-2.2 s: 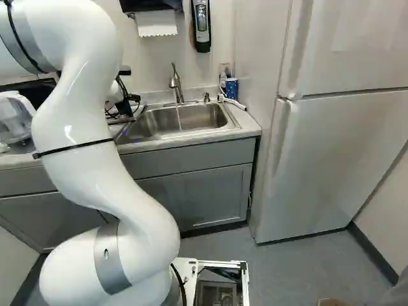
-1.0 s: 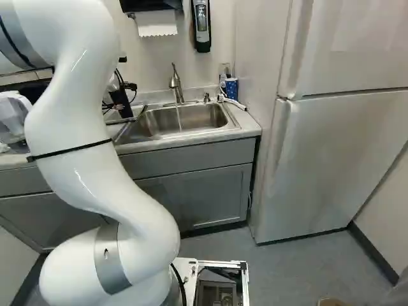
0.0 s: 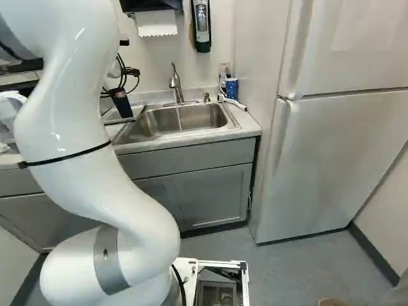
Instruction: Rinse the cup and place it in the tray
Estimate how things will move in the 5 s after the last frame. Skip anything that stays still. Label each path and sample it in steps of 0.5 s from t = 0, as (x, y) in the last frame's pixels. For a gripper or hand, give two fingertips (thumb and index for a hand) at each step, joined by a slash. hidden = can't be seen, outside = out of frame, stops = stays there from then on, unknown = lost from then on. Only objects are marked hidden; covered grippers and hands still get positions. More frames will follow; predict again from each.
black robot gripper: (104, 83)/(134, 78) (112, 77)/(142, 72) (122, 71)/(152, 67) (130, 65)/(161, 61) (136, 58)/(166, 54) (142, 57)/(172, 53) (143, 58)/(173, 54) (144, 58)/(175, 55) (145, 60)/(176, 56) stops

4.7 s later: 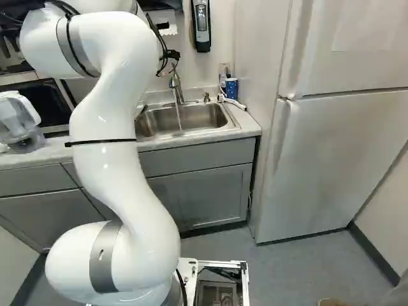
black robot gripper: (145, 62)/(177, 59) (143, 62)/(173, 58) (142, 62)/(173, 58) (142, 62)/(173, 58) (143, 62)/(174, 58) (143, 64)/(175, 60) (144, 68)/(175, 64) (144, 70)/(175, 66) (141, 71)/(173, 67) (139, 72)/(170, 68) (136, 76)/(166, 70)

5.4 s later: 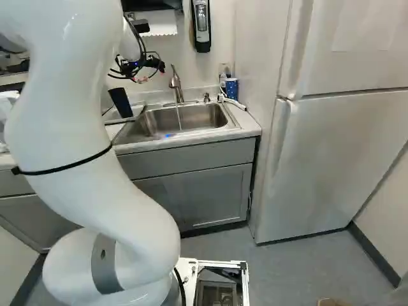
black robot gripper: (134, 80)/(163, 73) (135, 86)/(166, 81) (138, 89)/(170, 84) (142, 92)/(174, 87) (142, 87)/(174, 82) (139, 76)/(171, 71) (137, 65)/(168, 60) (137, 60)/(169, 55) (140, 58)/(171, 54) (141, 60)/(172, 56) (141, 62)/(172, 58)

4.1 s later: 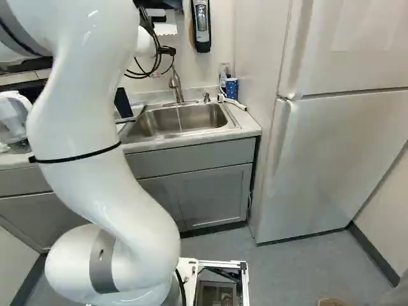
black robot gripper: (140, 58)/(171, 54) (141, 60)/(172, 56) (141, 62)/(172, 58) (142, 64)/(173, 61) stops

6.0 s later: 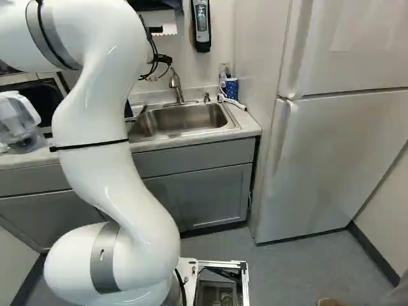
metal faucet handle: (174, 72) (174, 72) (174, 72) (174, 72) (174, 72) (174, 72) (174, 72) (176, 71) (179, 70) (182, 70) (185, 69)
black robot gripper: (138, 68)/(170, 64) (135, 73)/(165, 69) (131, 78)/(161, 73) (131, 86)/(161, 83) (137, 93)/(167, 91) (141, 97)/(171, 95) stops
human hand on the left: outside outside outside outside outside outside outside outside (407, 152)/(407, 171) (407, 143)/(397, 161) (392, 134)/(376, 145)
human hand on the right: outside outside outside outside outside outside outside outside outside (407, 186)/(404, 187) (407, 176)/(388, 174)

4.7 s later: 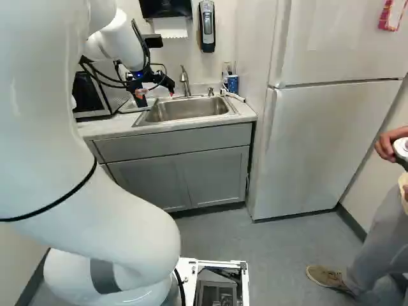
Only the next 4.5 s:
white game controller: (405, 154) (396, 150) (390, 150) hidden hidden hidden hidden hidden hidden hidden
black robot gripper: (141, 97)/(171, 95) (141, 97)/(171, 95) (141, 98)/(172, 96) (144, 102)/(175, 100) (147, 106)/(178, 103) (151, 113)/(183, 110) (154, 122)/(188, 120) (159, 132)/(193, 129) (163, 141)/(198, 138) (166, 146)/(201, 143)
human hand on the left: (407, 136)/(391, 154) (385, 133)/(369, 142) (378, 133)/(360, 143) outside outside outside outside outside outside outside
human hand on the right: (407, 186)/(404, 187) (407, 171)/(381, 170) (406, 166)/(372, 170) outside outside outside outside outside outside outside

